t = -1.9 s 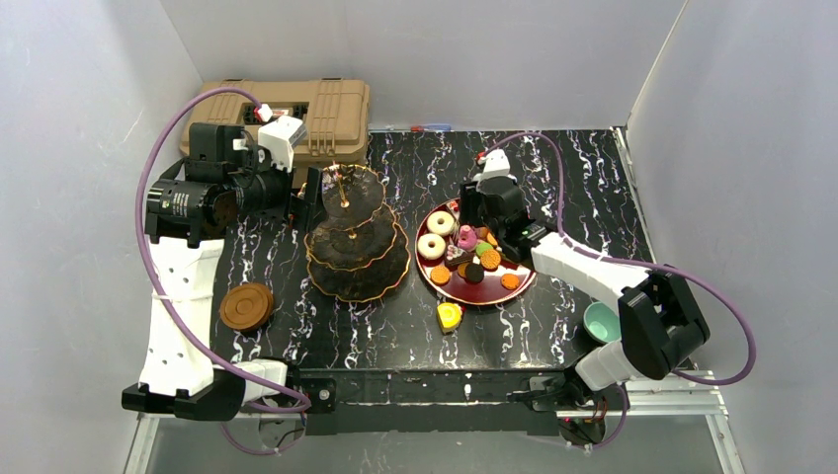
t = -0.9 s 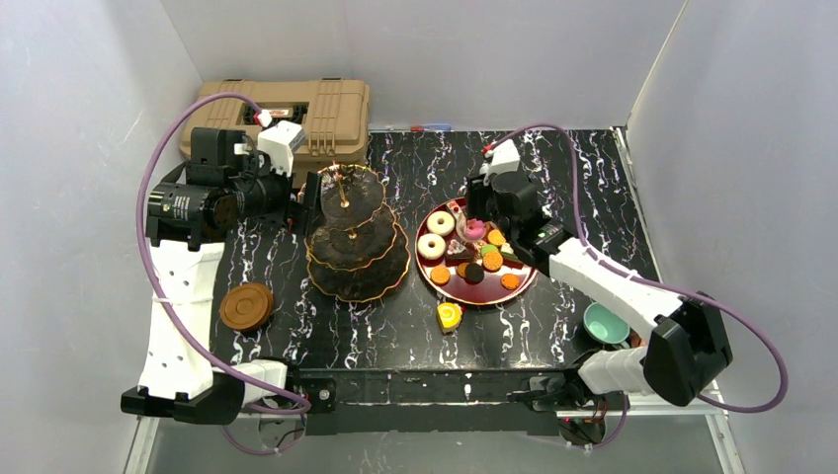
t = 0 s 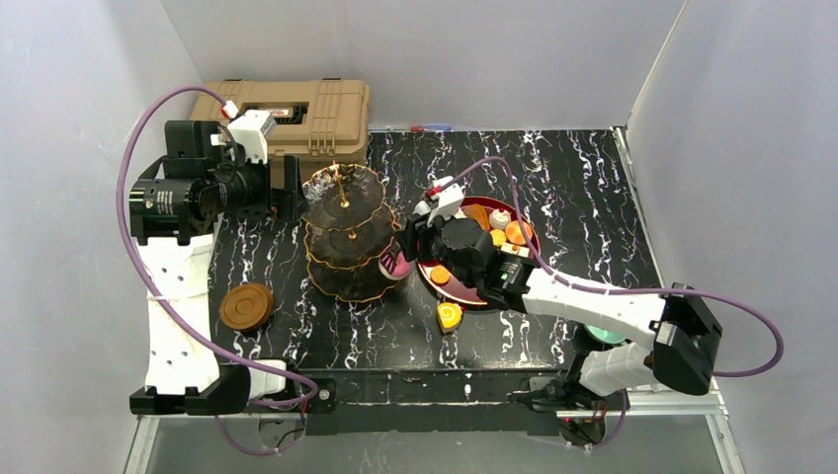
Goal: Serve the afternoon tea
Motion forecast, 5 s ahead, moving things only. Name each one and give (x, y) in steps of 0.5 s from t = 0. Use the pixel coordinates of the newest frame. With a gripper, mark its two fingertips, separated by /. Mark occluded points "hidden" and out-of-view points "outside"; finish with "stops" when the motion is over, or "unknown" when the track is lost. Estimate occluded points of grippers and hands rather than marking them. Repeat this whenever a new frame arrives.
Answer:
metal serving tongs: (409, 244) (413, 249) (416, 249) (414, 249) (404, 267) (397, 283) (397, 284) (401, 284) (404, 278) (408, 278) (400, 284)
robot's left gripper: (269, 202)/(311, 205) (270, 201)/(312, 206) (274, 202)/(314, 208) (275, 202)/(315, 209) (275, 202)/(316, 208) (276, 201)/(316, 209) (280, 203)/(319, 212) (281, 204)/(319, 213) (288, 209)/(324, 223) (297, 216)/(328, 235) (318, 264)/(331, 307)
robot's right gripper: (396, 232)/(415, 225) (402, 241)/(421, 235) (410, 234)/(428, 231) (407, 237)/(429, 234) (412, 233)/(430, 231) (403, 241)/(425, 235) (403, 272)/(416, 265) (406, 276)/(414, 271) (417, 271)/(417, 271) (436, 281)/(436, 281) (439, 282)/(439, 282)

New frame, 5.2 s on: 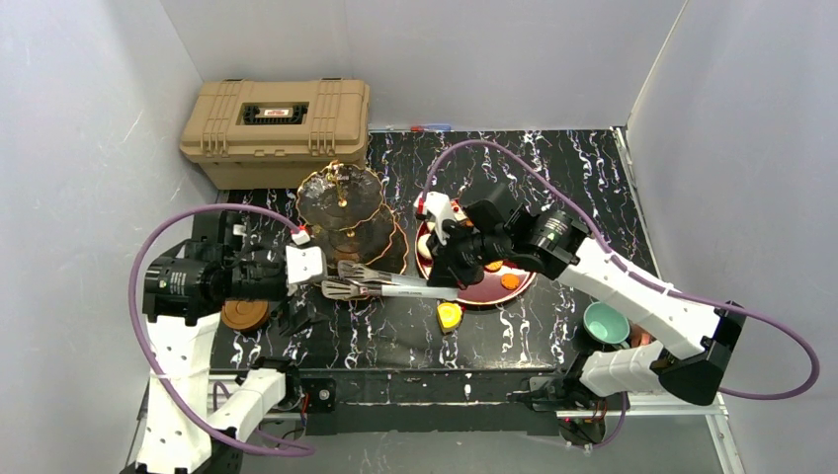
metal serving tongs: (390, 285) (392, 288) (391, 268) (390, 243) (389, 213) (398, 209) (399, 207) (410, 208) (421, 208) (448, 214) (473, 219)
robot's left gripper: (327, 271)/(333, 316) (352, 289)/(351, 324) (361, 310)/(361, 310) (369, 297)/(369, 297) (377, 259)/(377, 259) (388, 252)/(388, 252) (387, 250)/(387, 250) (384, 244)/(386, 254) (346, 212)/(370, 248) (339, 212)/(371, 238) (337, 211)/(369, 238)
robot's right gripper: (429, 283)/(429, 283) (419, 283)/(419, 283) (414, 281)/(416, 275) (434, 210)/(459, 185) (443, 198)/(451, 180) (404, 218)/(398, 189) (382, 225)/(376, 195) (374, 211)/(375, 199) (397, 209)/(405, 199) (444, 225)/(456, 218) (459, 209)/(473, 203)

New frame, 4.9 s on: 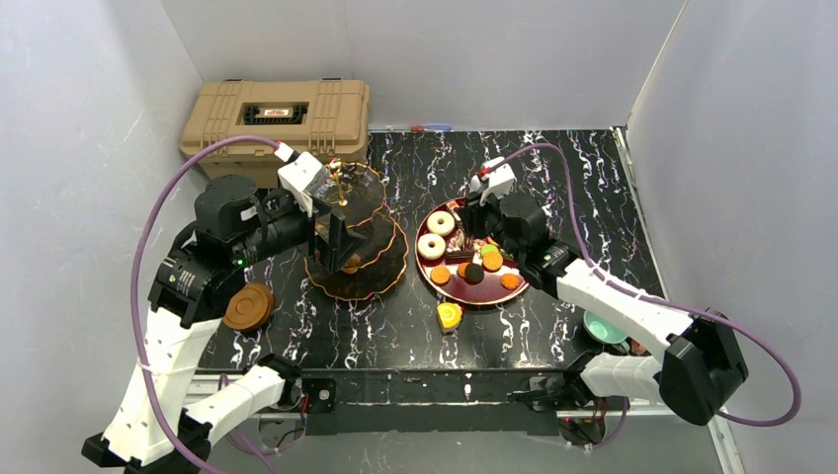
metal serving tongs: (473, 219) (472, 219) (471, 220) (465, 233) (471, 234) (473, 227) (470, 202) (473, 193) (479, 189) (466, 179) (435, 165)
round black cookie: (474, 274) (474, 274) (474, 274) (477, 275) (485, 279) stops
robot's left gripper: (336, 211)/(368, 238) (338, 212)/(369, 240) (338, 211)/(369, 240) (337, 210)/(368, 239) (337, 210)/(368, 239) (345, 216)/(372, 250) (433, 206)/(450, 250) (468, 182)/(487, 224) (468, 198)/(474, 209) (462, 195)/(464, 198) (429, 197)/(430, 197)
robot's right gripper: (458, 209)/(471, 204) (456, 209)/(473, 201) (454, 211)/(473, 202) (452, 214)/(466, 207) (461, 210)/(468, 207) (469, 188)/(478, 186) (475, 155)/(485, 158) (482, 166)/(491, 172) (487, 161)/(494, 167) (475, 153)/(487, 164) (457, 184)/(491, 174)

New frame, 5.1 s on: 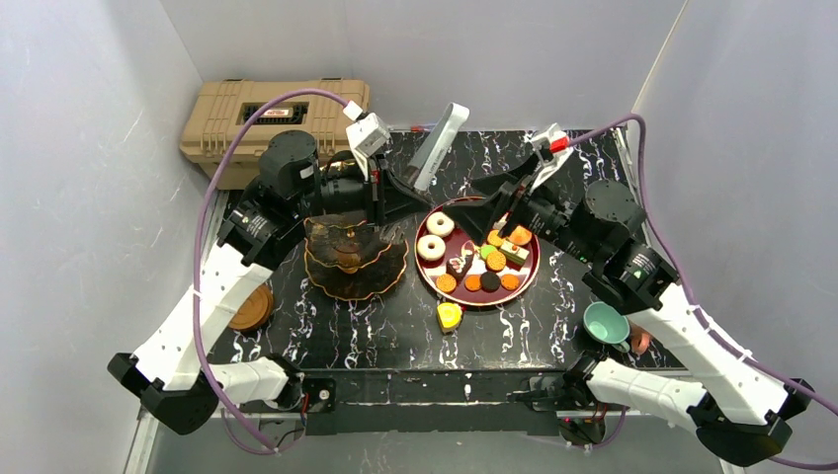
metal serving tongs: (427, 161) (427, 188) (427, 210) (422, 214) (440, 199) (461, 198) (471, 223) (470, 231) (469, 235) stops
robot's left gripper: (432, 208)/(432, 208) (431, 240)/(431, 240) (428, 249)/(428, 249) (424, 255)/(424, 255) (416, 216)/(424, 241) (374, 186)/(403, 216) (337, 182)/(374, 201) (331, 181)/(368, 198) stops
robot's right gripper: (443, 205)/(471, 182) (421, 227)/(431, 189) (414, 214)/(430, 182) (398, 211)/(400, 192) (426, 183)/(429, 177) (453, 197)/(461, 193) (454, 206)/(464, 203) (458, 211)/(472, 207) (457, 216)/(473, 210) (455, 222)/(473, 214) (453, 224)/(468, 217)

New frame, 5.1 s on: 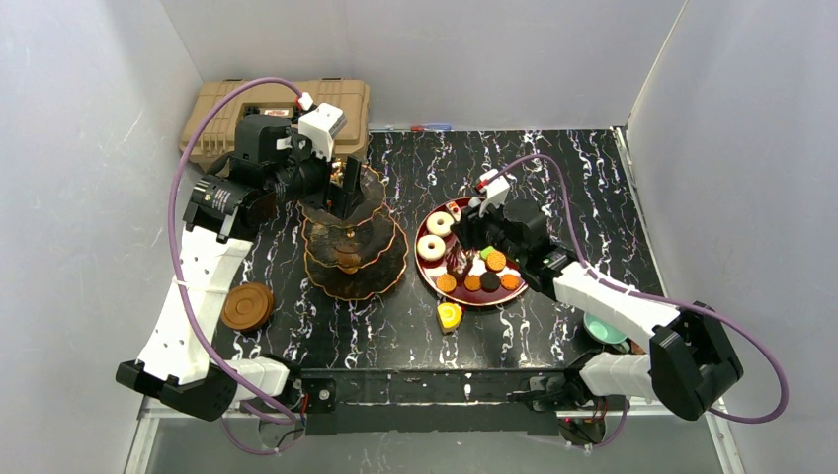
metal serving tongs: (466, 242) (474, 241) (478, 242) (478, 243) (468, 229) (430, 241) (406, 253) (408, 255) (409, 255) (413, 251) (417, 248)
chocolate cake slice: (460, 264) (464, 266) (465, 266) (464, 268) (451, 252) (414, 263) (392, 274) (395, 277) (398, 280) (406, 285) (414, 287)
robot's right gripper: (452, 226)/(468, 218) (470, 216)/(486, 213) (461, 234)/(483, 224) (463, 236)/(478, 228) (454, 210)/(469, 201) (410, 237)/(423, 226) (390, 244)/(404, 232) (391, 246)/(407, 232) (389, 247)/(407, 233) (385, 234)/(403, 221) (392, 232)/(402, 225)

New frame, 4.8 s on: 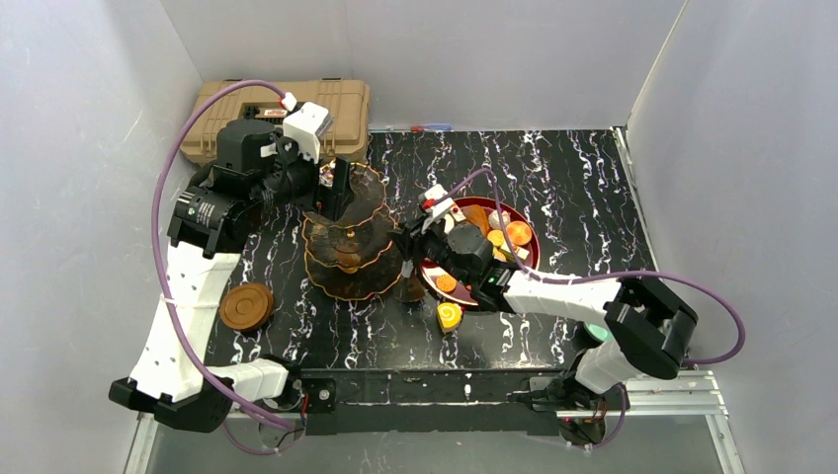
metal serving tongs: (415, 249) (420, 242) (425, 233) (435, 228) (433, 227) (426, 227) (417, 238) (421, 251) stops
chocolate cake slice: (411, 288) (413, 282) (413, 274) (423, 262) (420, 259) (411, 262) (401, 267) (400, 281) (397, 278) hidden hidden
robot's left gripper: (318, 178)/(357, 194) (317, 178)/(356, 194) (316, 178)/(355, 194) (317, 178)/(356, 195) (353, 213)/(381, 238) (396, 213)/(420, 247) (408, 215)/(430, 248) (418, 231)/(428, 251) (421, 233)/(429, 249) (428, 246)/(430, 254) (423, 248)/(425, 256)
robot's right gripper: (389, 231)/(400, 224) (393, 232)/(404, 225) (401, 210)/(412, 203) (417, 193)/(429, 189) (439, 184)/(452, 182) (425, 182)/(436, 181) (419, 183)/(429, 183) (419, 203)/(428, 202) (425, 206)/(433, 205) (432, 220)/(440, 218) (430, 229)/(438, 226)

